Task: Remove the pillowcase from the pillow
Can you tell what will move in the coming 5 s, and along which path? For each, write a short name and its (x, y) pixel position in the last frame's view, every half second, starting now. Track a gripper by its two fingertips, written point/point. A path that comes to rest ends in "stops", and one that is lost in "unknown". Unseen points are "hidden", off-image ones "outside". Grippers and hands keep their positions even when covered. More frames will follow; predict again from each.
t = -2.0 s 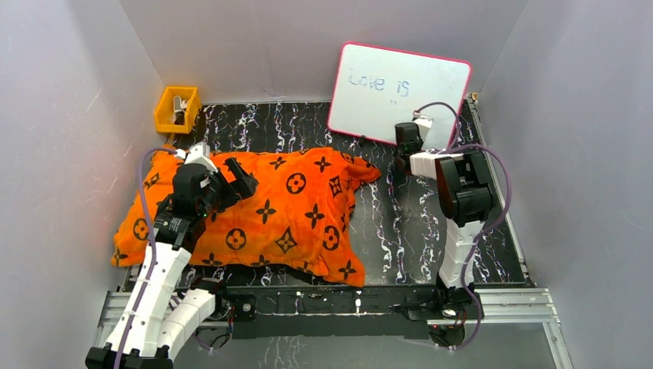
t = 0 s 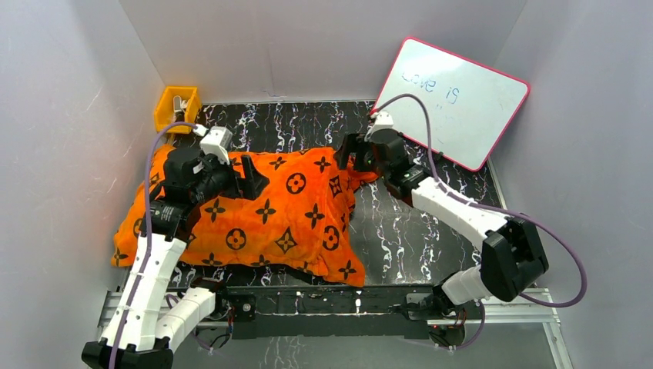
orange patterned pillowcase: (250, 213) (248, 213) (246, 213) (276, 205) (298, 196) (298, 186) (298, 180) stops
robot's left gripper: (243, 174)/(269, 180) (268, 184)/(285, 199) (231, 193)/(257, 193) (265, 183)/(265, 183) (329, 179)/(329, 179) (313, 157)/(313, 157) (292, 104)/(310, 123) (330, 165)/(337, 185) (340, 174)/(355, 202) (337, 174)/(351, 199) (334, 185)/(343, 204)
robot's right gripper: (336, 154)/(361, 154) (327, 181)/(343, 180) (321, 185)/(323, 185) (338, 185)/(338, 185) (381, 195)/(381, 195) (368, 203)/(368, 203) (350, 197)/(370, 194) (366, 199)/(388, 197) (374, 203)/(398, 203) (375, 204)/(398, 205) (377, 208)/(401, 208)

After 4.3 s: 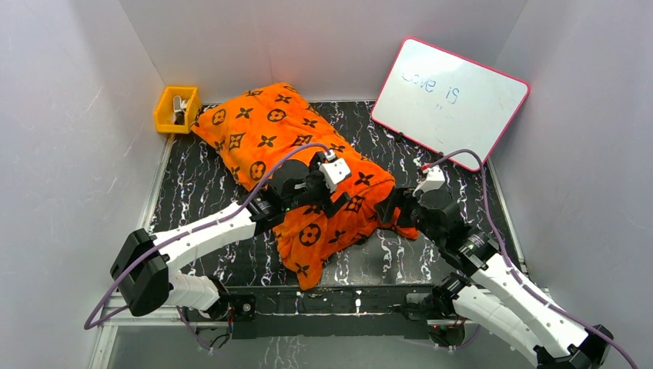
robot's left gripper: (337, 174)/(351, 199) (334, 185)/(343, 204) (334, 183)/(336, 186) (328, 159)/(328, 159) (304, 147)/(304, 147) (299, 146)/(299, 146) (293, 146)/(293, 146) (293, 146)/(293, 146) (293, 149)/(293, 149) (292, 150)/(292, 150) (290, 154)/(290, 154)
robot's right gripper: (375, 204)/(398, 205) (377, 208)/(401, 208) (374, 211)/(396, 210) (357, 199)/(380, 195) (323, 190)/(345, 184) (320, 178)/(322, 178) (360, 197)/(360, 197) (312, 184)/(341, 175) (300, 177)/(307, 174) (345, 198)/(345, 198) (363, 219)/(368, 219)

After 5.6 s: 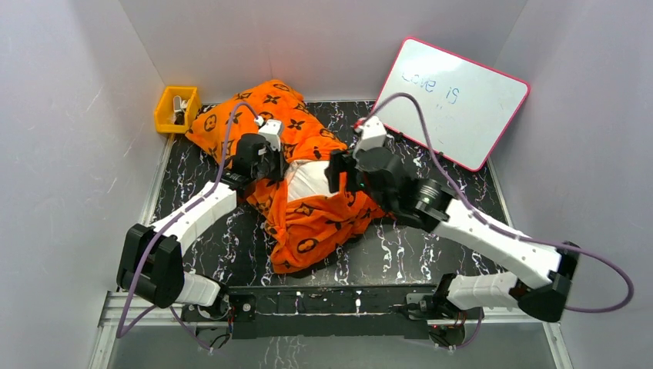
robot's left gripper: (288, 166)/(288, 166) (287, 165)/(287, 165) (284, 160)/(284, 160) (294, 154)/(315, 160) (335, 193)/(352, 196) (303, 181)/(331, 174) (306, 197)/(329, 182) (311, 182)/(336, 168) (308, 199)/(338, 190) (320, 191)/(349, 181) (313, 204)/(341, 194)
robot's right gripper: (326, 171)/(355, 163) (333, 196)/(337, 195) (386, 259)/(386, 259) (359, 227)/(383, 226) (368, 226)/(394, 227) (377, 228)/(403, 231) (379, 233)/(405, 235) stops

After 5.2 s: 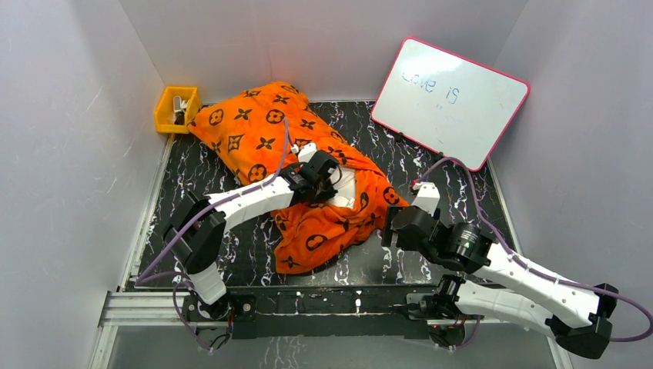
orange patterned pillowcase: (292, 173) (291, 170) (290, 163) (287, 160) (285, 165) (285, 168) (287, 168) (287, 163) (291, 160) (295, 157) (296, 152)
white pillow: (294, 171) (292, 166) (290, 158) (287, 154) (286, 159) (287, 160) (291, 158) (295, 149) (299, 145) (304, 141) (309, 140)
robot's left gripper: (330, 193)/(331, 193) (328, 178)/(329, 178) (318, 167)/(318, 167) (318, 140)/(319, 139) (301, 170)/(302, 170) (300, 167)/(301, 167) (298, 148)/(299, 148) (294, 143)/(295, 143) (330, 128)/(331, 128) (334, 126)/(335, 126) (339, 107)/(339, 106)
robot's right gripper: (381, 232)/(411, 234) (335, 202)/(364, 195) (327, 213)/(327, 212) (319, 229)/(345, 217) (324, 153)/(353, 149) (354, 187)/(358, 187) (375, 198)/(377, 198) (372, 187)/(387, 193) (346, 163)/(369, 157) (325, 166)/(340, 159) (285, 234)/(290, 229)

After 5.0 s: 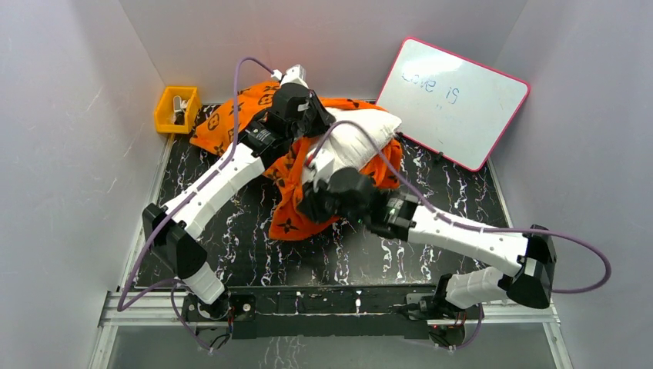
orange patterned pillowcase: (296, 152) (302, 148) (302, 151) (301, 149) (300, 148) (299, 146) (296, 144) (289, 143) (287, 146) (288, 152) (294, 170)
white pillow: (309, 140) (319, 138) (316, 141) (315, 139) (313, 138) (313, 136) (311, 134) (306, 135) (305, 143) (304, 154) (310, 170)
robot's left gripper: (333, 117)/(334, 117) (345, 103)/(345, 102) (332, 109)/(333, 109) (331, 106)/(332, 106) (329, 106)/(330, 105) (328, 101)/(329, 101) (334, 110)/(335, 110) (340, 119)/(341, 119) (345, 137)/(346, 138) (330, 127)/(355, 133) (341, 97)/(368, 109)
robot's right gripper: (295, 208)/(300, 204) (293, 248)/(312, 234) (360, 175)/(382, 170) (302, 114)/(336, 115) (376, 129)/(387, 144) (372, 130)/(379, 145) (362, 107)/(367, 120) (349, 109)/(359, 122) (348, 133)/(351, 135) (354, 144)/(357, 145) (355, 161)/(359, 162)

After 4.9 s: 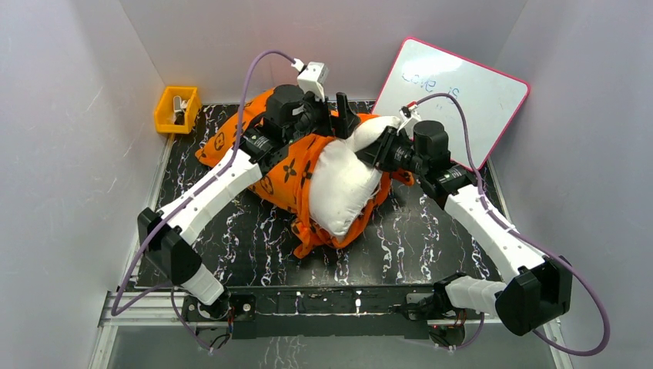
orange patterned pillowcase: (294, 168) (295, 174) (295, 176) (288, 184) (282, 169) (278, 159) (276, 155) (289, 151) (299, 149) (291, 155) (289, 155)
white pillow: (309, 168) (311, 174) (311, 177) (326, 181) (319, 161) (315, 147) (320, 142) (345, 130) (356, 131) (357, 143) (356, 146)
robot's left gripper: (332, 111)/(359, 119) (346, 106)/(366, 117) (356, 121)/(356, 121) (309, 126)/(309, 126) (273, 108)/(300, 123) (293, 176)/(310, 192) (321, 189)/(330, 195) (292, 196)/(292, 196) (240, 162)/(268, 155) (259, 142)/(278, 137) (279, 145)/(279, 145)
robot's right gripper: (355, 155)/(358, 156) (355, 161)/(359, 163) (355, 163)/(359, 164) (373, 164)/(378, 165) (361, 137)/(365, 138) (355, 112)/(360, 114) (358, 111)/(362, 114) (398, 81)/(402, 86) (397, 99)/(400, 102) (395, 111)/(398, 113) (394, 112)/(397, 114)

